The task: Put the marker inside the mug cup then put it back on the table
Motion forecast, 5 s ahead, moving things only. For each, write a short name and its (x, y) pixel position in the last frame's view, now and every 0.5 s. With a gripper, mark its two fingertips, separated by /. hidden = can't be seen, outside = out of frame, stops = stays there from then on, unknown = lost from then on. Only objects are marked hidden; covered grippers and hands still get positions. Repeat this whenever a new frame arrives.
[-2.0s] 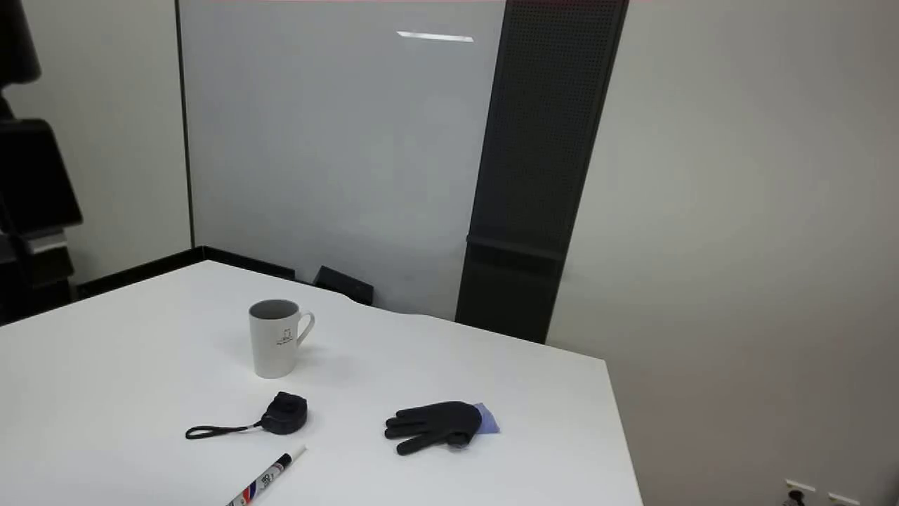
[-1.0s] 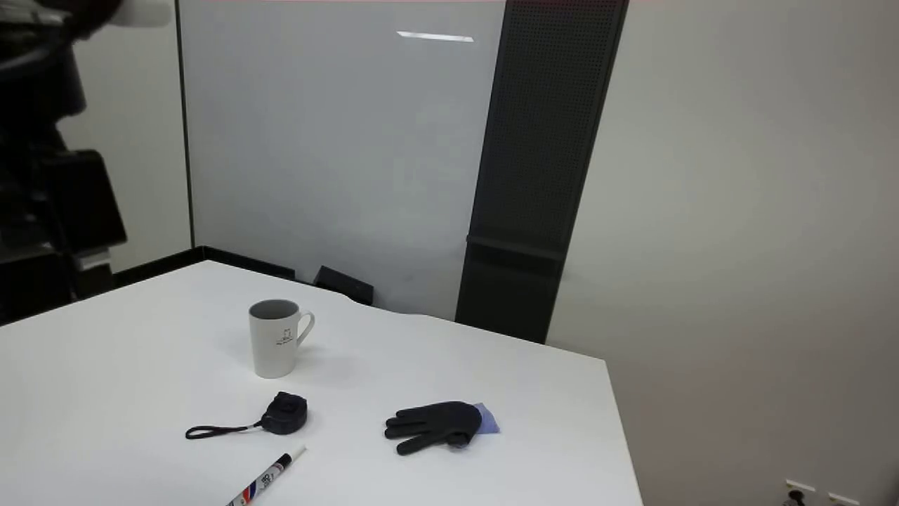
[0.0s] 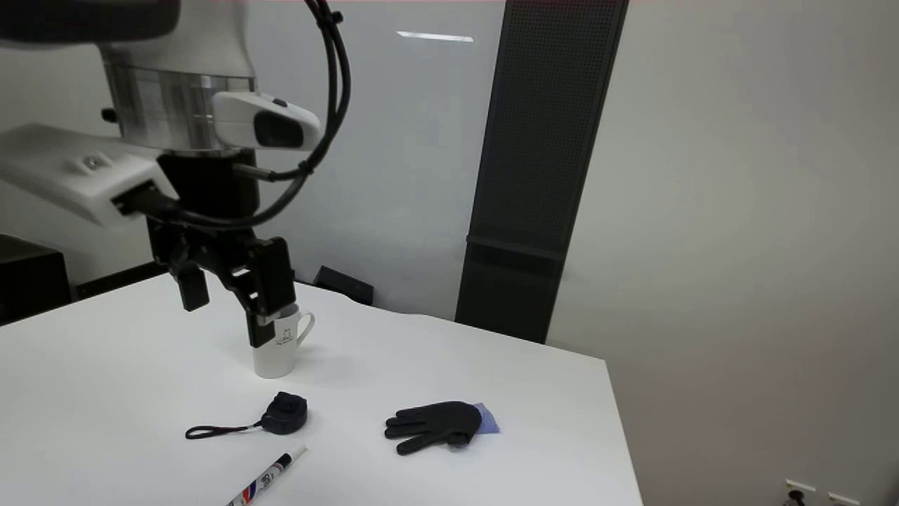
gripper: (262, 339)/(201, 307) (297, 375)/(237, 348) (290, 398)/(232, 375) (276, 404)/(218, 384) (268, 414)/(212, 390) (267, 418)/(210, 393) (264, 439)/(207, 414) (271, 464)/(215, 438) (266, 492)/(212, 464) (256, 504)/(204, 473) (252, 505)/(203, 472)

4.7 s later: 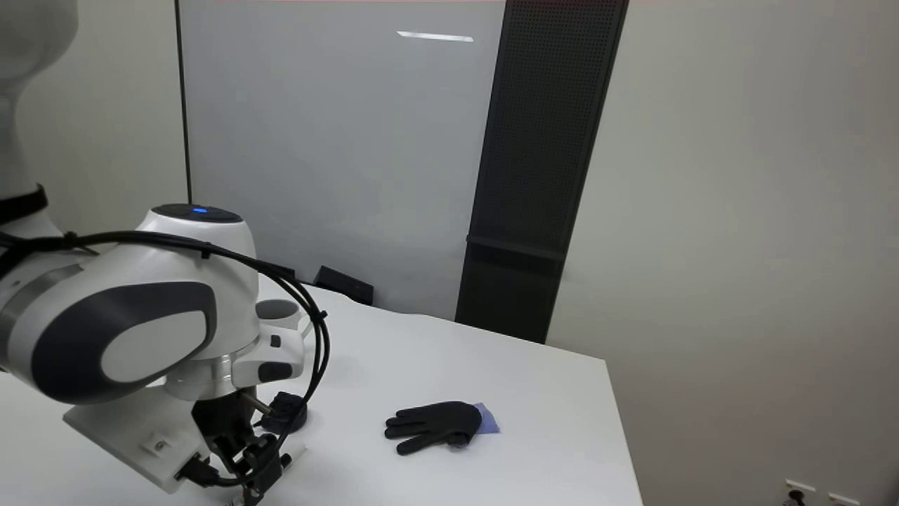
whiteboard marker: (260, 484) (260, 484) (260, 484) (260, 484) (260, 484) (272, 452) (282, 394) (288, 343) (284, 316) (274, 301) (267, 291)
gripper: (253, 503)/(203, 471) outside/(202, 475) outside/(200, 479) outside/(212, 491) outside/(234, 495) (256, 479)/(248, 464) (263, 413)/(260, 397) (272, 351)/(276, 335) (254, 303)/(261, 288) (227, 263)/(235, 250) (230, 279)/(239, 266)

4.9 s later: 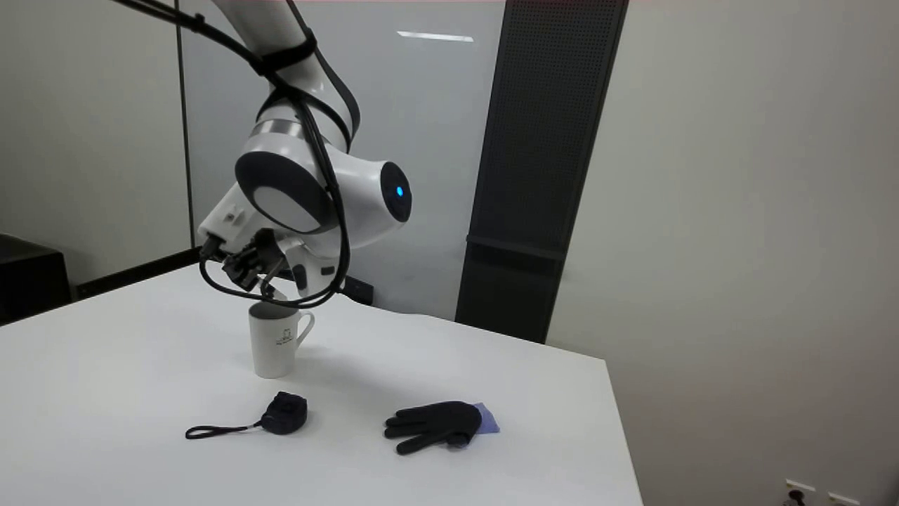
whiteboard marker: (267, 290) (268, 295) (267, 303) (274, 325) (272, 332) stops
gripper: (228, 276)/(237, 263) (230, 281)/(239, 269) (229, 286)/(238, 275) (241, 303)/(251, 292) (236, 303)/(255, 276) (248, 322)/(259, 282) (266, 338)/(258, 301) (278, 329)/(254, 300) (280, 325)/(249, 300) (286, 315)/(253, 296) (269, 314)/(236, 298)

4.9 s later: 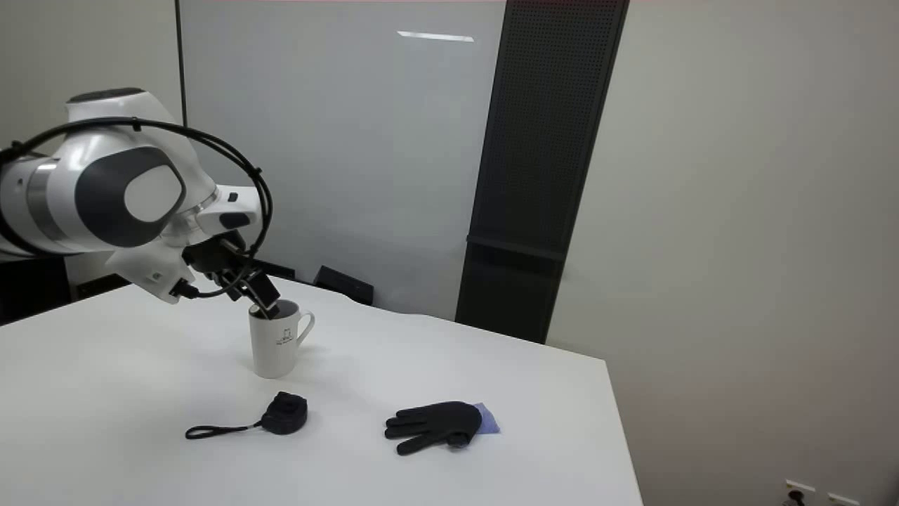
gripper: (273, 314)/(240, 297) (268, 314)/(235, 299) (273, 311)/(240, 297) (275, 312)/(242, 296) (275, 312)/(242, 296) (271, 319)/(238, 304) (275, 319)/(242, 305) (275, 311)/(242, 297) (274, 308)/(251, 299) (267, 314)/(257, 310) (270, 311)/(260, 307)

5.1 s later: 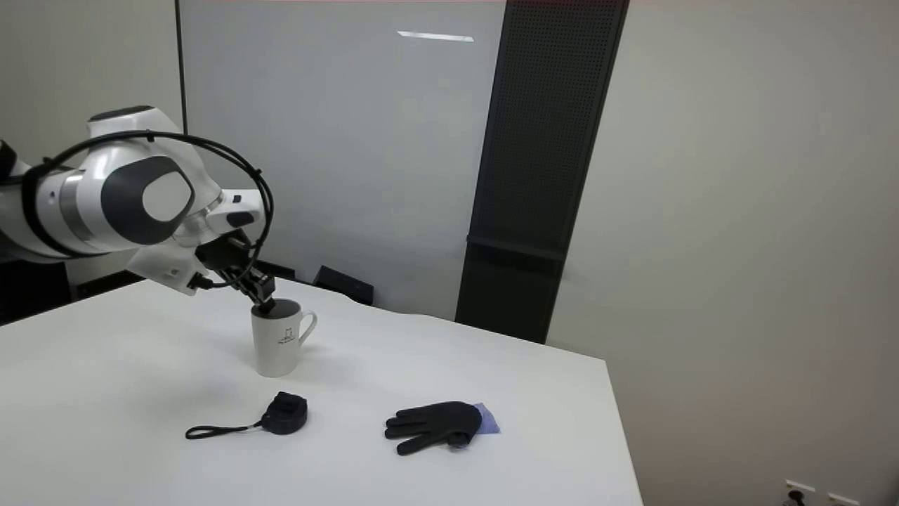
whiteboard marker: (278, 329) (295, 301) (296, 285) (296, 270) (294, 264) (281, 271) (259, 277) (257, 268) (233, 278) (195, 300) (157, 344)
white mug: (279, 337) (299, 330) (301, 329) (301, 329) (301, 329) (296, 330) (279, 335) stops
gripper: (272, 307)/(262, 304) (290, 275)/(280, 273) (293, 260)/(283, 258) (288, 246)/(278, 243) (309, 235)/(299, 231) (292, 252)/(282, 246) (268, 253)/(258, 248) (269, 244)/(257, 240) (258, 222)/(246, 219) (214, 242)/(202, 238) (179, 319)/(165, 314)

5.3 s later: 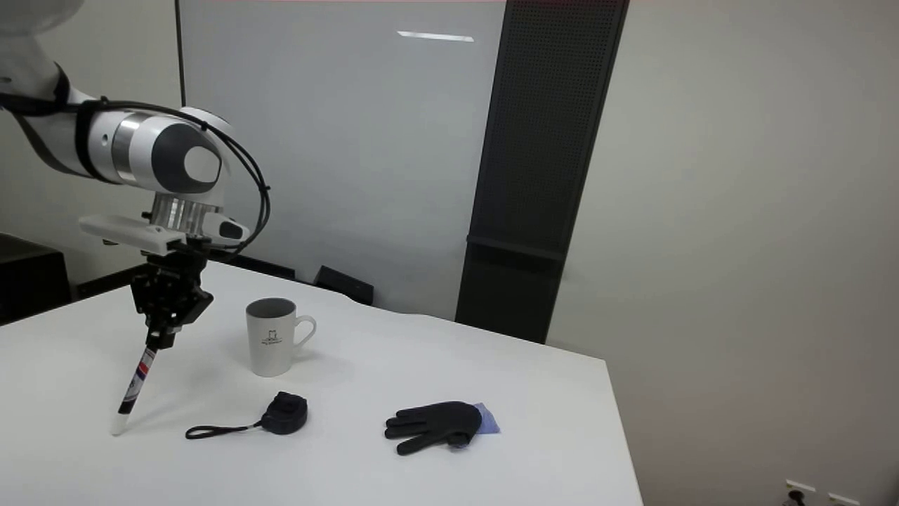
whiteboard marker: (136, 384) (130, 424) stops
gripper: (167, 349)/(153, 345) (166, 372)/(142, 364) (189, 357)/(145, 346) (173, 352)/(125, 341) (155, 374)/(106, 360) (144, 397)/(94, 380) (144, 397)/(94, 380) (138, 408)/(87, 392) (127, 429)/(79, 409) (123, 439)/(79, 415) (120, 452)/(77, 427)

